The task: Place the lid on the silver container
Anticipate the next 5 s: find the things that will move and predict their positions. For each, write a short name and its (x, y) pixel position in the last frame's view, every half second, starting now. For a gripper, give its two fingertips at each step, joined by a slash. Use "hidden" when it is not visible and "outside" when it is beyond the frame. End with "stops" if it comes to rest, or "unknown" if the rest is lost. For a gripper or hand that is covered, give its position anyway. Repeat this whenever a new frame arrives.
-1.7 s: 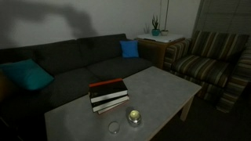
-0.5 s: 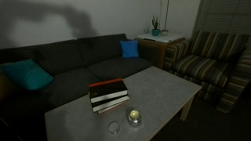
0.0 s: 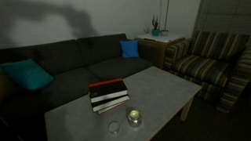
gripper: outside outside (120, 21)/(96, 8) (122, 18)/(98, 5) (117, 33)/(100, 24) (113, 65)/(99, 57) (113, 72)/(99, 63) (112, 72)/(98, 63) (115, 78)/(102, 72) (112, 96)/(100, 90) (113, 97)/(101, 91)

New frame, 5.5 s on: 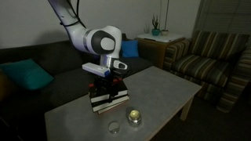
gripper: (111, 102)/(99, 95) (110, 115)/(98, 107) (111, 127)/(100, 116) (111, 126)/(100, 115) (112, 126)/(101, 115) (109, 130)/(101, 119) (109, 129)/(101, 118) (106, 131)/(97, 120) (108, 132)/(99, 122) (111, 134)/(102, 123) (114, 134)/(105, 123)

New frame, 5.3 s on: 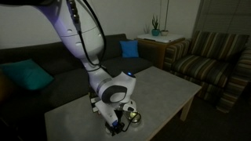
round silver lid: (110, 129) (110, 129) (114, 126) (110, 125) (104, 124) (107, 120) (112, 114) (109, 114) (108, 113) (110, 114) (118, 113)
gripper: (114, 134)/(107, 125) (114, 134)/(108, 125) (118, 128)/(112, 120) (113, 128)/(108, 120) (107, 128)/(102, 120) (112, 124)/(106, 115) (117, 118)/(111, 109) (114, 118)/(107, 109) (114, 118)/(106, 108) (116, 117)/(108, 109) (125, 116)/(115, 109)

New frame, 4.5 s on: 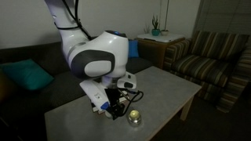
round silver lid: (109, 114) (118, 113) (127, 103) (129, 110) (127, 107) (125, 103) (125, 105) (128, 107) (129, 109) (131, 110) (133, 110)
gripper: (115, 117)/(107, 109) (124, 117)/(115, 109) (133, 109)/(123, 102) (133, 118)/(123, 111) (135, 120)/(125, 113) (128, 110)/(120, 103) (128, 113)/(121, 105) (130, 114)/(123, 106) (129, 114)/(123, 106) (133, 117)/(127, 108) (135, 116)/(130, 107)

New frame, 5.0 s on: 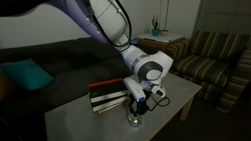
silver candle container: (135, 118) (135, 118) (135, 118) (135, 118) (135, 118) (135, 118) (135, 118) (135, 118) (135, 118) (136, 118) (140, 116)
gripper: (135, 116)/(130, 107) (134, 118)/(130, 108) (134, 119)/(131, 109) (135, 118)/(132, 108) (133, 117)/(131, 107) (132, 120)/(129, 110) (132, 119)/(129, 109) (137, 115)/(136, 106) (135, 116)/(136, 108) (133, 117)/(135, 109) (137, 115)/(139, 107)

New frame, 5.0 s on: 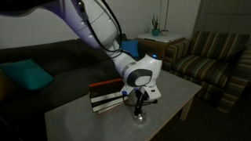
round silver lid: (136, 112) (135, 111) (135, 111) (136, 112) (139, 112) (139, 109) (136, 111) (136, 111) (137, 111) (139, 112) (141, 113)
gripper: (137, 115)/(139, 107) (135, 114)/(138, 107) (135, 114)/(138, 107) (137, 116)/(140, 108) (140, 115)/(143, 107) (140, 111)/(142, 103) (136, 114)/(138, 106) (136, 114)/(139, 106) (137, 114)/(140, 106) (139, 114)/(141, 106) (140, 116)/(141, 106)

